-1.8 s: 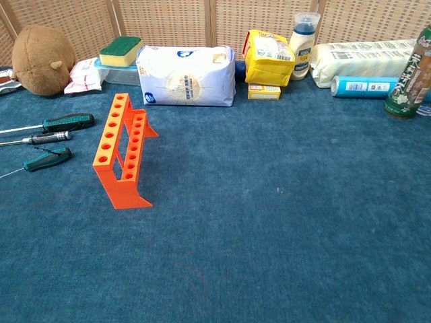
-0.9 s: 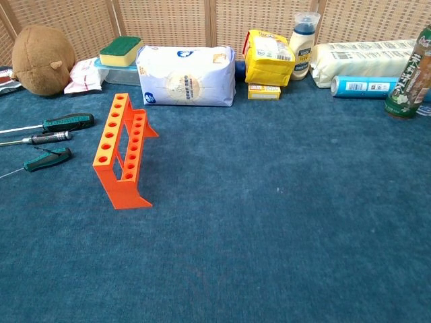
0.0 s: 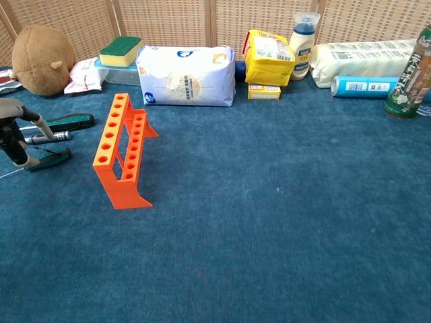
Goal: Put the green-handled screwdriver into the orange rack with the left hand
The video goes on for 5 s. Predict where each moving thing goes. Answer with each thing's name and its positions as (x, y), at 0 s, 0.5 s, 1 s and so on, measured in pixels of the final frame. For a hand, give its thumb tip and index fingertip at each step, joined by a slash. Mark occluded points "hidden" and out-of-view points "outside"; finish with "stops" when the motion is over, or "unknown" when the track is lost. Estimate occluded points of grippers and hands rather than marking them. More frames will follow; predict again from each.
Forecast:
small green-and-black screwdriver with strap: (41, 161) (41, 161) (53, 153) stops
left robot hand: (38, 161)/(52, 137) (48, 172)/(59, 148) (54, 180)/(69, 155) (55, 164)/(75, 138) (49, 163)/(74, 142) (43, 165)/(73, 144) (39, 169)/(72, 146) (41, 168)/(75, 147) (46, 167)/(74, 153) (48, 167)/(69, 159) (48, 167)/(67, 162)

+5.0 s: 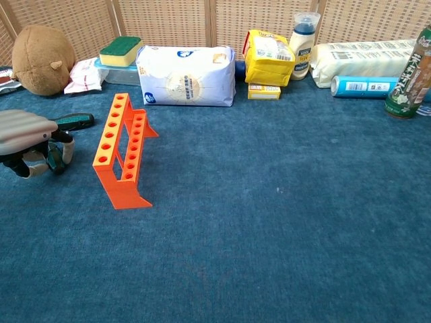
small green-and-black screwdriver with strap: (53, 153) (46, 144) (29, 132) (7, 113) (1, 98) (21, 77) (38, 68) (49, 80) (56, 91) (64, 101) (80, 118)
left robot hand: (48, 167)/(67, 162) (39, 153)/(59, 148) (20, 126)/(34, 120) (0, 85)/(2, 78) (0, 58)/(1, 50) (0, 41)/(18, 36) (5, 37)/(35, 33) (16, 52)/(48, 46) (24, 63)/(55, 58) (35, 73)/(64, 68) (56, 94)/(83, 89)

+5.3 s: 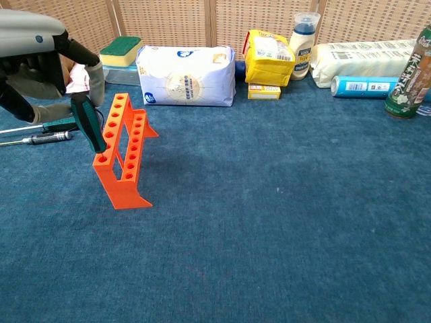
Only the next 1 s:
small green-and-black screwdriver with strap: (92, 131) (91, 143) (91, 146)
left robot hand: (71, 109)/(96, 105) (63, 108)/(116, 52) outside

